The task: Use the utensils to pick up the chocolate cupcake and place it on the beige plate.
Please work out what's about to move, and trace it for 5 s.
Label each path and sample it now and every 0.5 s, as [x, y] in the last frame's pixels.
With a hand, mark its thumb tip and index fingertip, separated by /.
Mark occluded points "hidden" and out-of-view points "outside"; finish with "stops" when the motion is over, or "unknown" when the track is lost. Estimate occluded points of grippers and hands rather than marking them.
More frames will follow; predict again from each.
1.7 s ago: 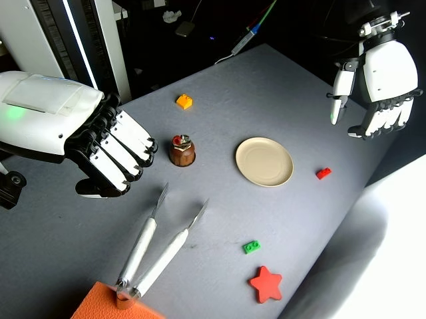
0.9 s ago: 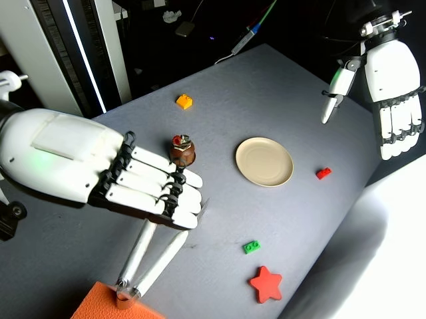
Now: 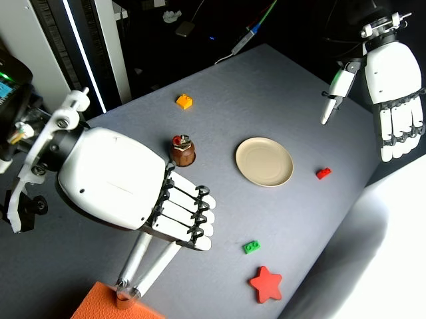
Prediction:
left robot hand: [140, 193]/[213, 204] [143, 208]/[216, 223] [146, 223]/[219, 243] [142, 224]/[212, 245] [138, 227]/[205, 247] [135, 231]/[200, 252] [136, 233]/[201, 255] [138, 233]/[201, 256] [139, 234]/[198, 256] [141, 235]/[195, 257] [143, 234]/[188, 255]

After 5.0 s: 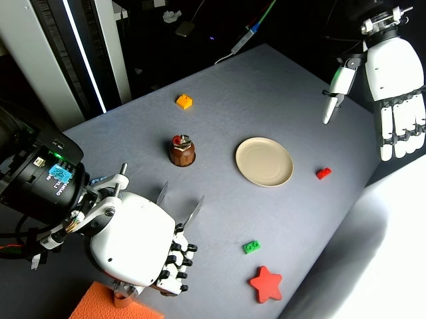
metal tongs with white handles: [153, 245] [152, 245] [152, 242] [151, 236] [151, 231] [151, 213] [153, 186] [155, 169] [159, 167] [161, 165] [162, 165]
left robot hand: [143, 234]/[188, 255] [145, 233]/[182, 253] [146, 230]/[179, 249] [146, 225]/[179, 242] [146, 220]/[178, 236] [147, 202]/[178, 216] [149, 175]/[178, 188] [151, 159]/[178, 170] [154, 158]/[180, 167] [157, 156]/[182, 165] [157, 156]/[183, 164]

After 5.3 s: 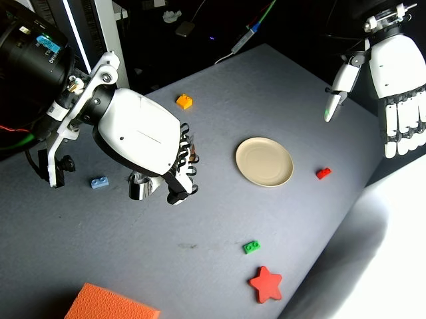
metal tongs with white handles: [162, 165] [162, 165] [164, 165] [166, 165] [168, 164] [170, 163] [172, 163] [173, 164] stops
left robot hand: [157, 156]/[183, 164] [158, 156]/[184, 164] [158, 156]/[186, 164] [159, 156]/[188, 164] [159, 155]/[190, 162] [160, 154]/[192, 161] stops

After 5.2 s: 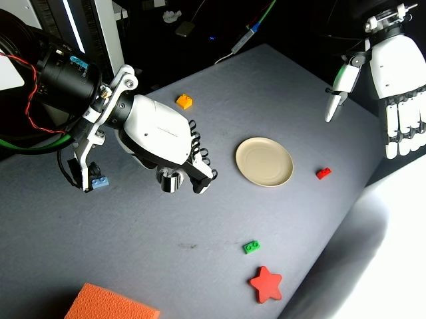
metal tongs with white handles: [176, 165] [176, 165] [176, 165] [175, 165] [172, 164] [169, 163] [169, 165] [174, 173] [194, 178] [232, 183] [251, 180]
chocolate cupcake: hidden hidden hidden hidden hidden hidden hidden [194, 150] [214, 151] [248, 154] [257, 153]
left robot hand: [164, 156]/[195, 160] [164, 156]/[195, 160] [164, 156]/[194, 160] [164, 156]/[193, 161] [164, 156]/[189, 161] [163, 156]/[185, 161] [164, 157]/[186, 164] [170, 163]/[192, 170] [191, 167]/[213, 175] [228, 171]/[251, 178] [246, 169]/[270, 173]

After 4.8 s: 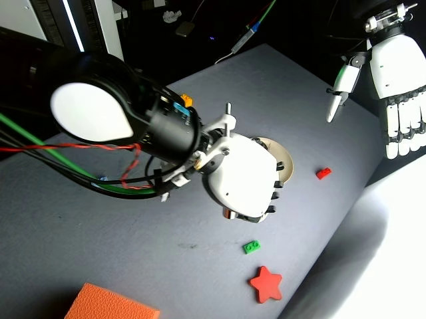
metal tongs with white handles: [244, 182] [260, 178] stops
left robot hand: [240, 170]/[263, 176] [254, 167]/[278, 170] [255, 169]/[279, 172] [255, 170]/[280, 173] [254, 170]/[278, 173] [254, 170]/[278, 173] [254, 170]/[279, 173] [254, 170]/[280, 173] [254, 170]/[280, 173] stops

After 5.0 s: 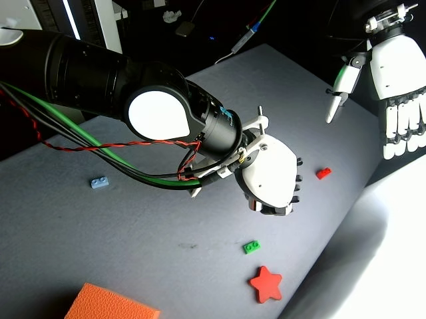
metal tongs with white handles: [262, 181] [262, 181] [262, 181] [262, 180] [265, 175] [268, 170] [244, 158] [209, 154] [168, 163] [159, 170] [155, 178]
left robot hand: [252, 170]/[284, 173] [252, 170]/[284, 173] [252, 170]/[285, 173] [252, 169]/[287, 172] [254, 163]/[290, 166] [256, 157]/[293, 160] [232, 146]/[267, 148] [197, 141]/[231, 146] [156, 150]/[190, 161] [148, 159]/[179, 169] [144, 167]/[174, 177]

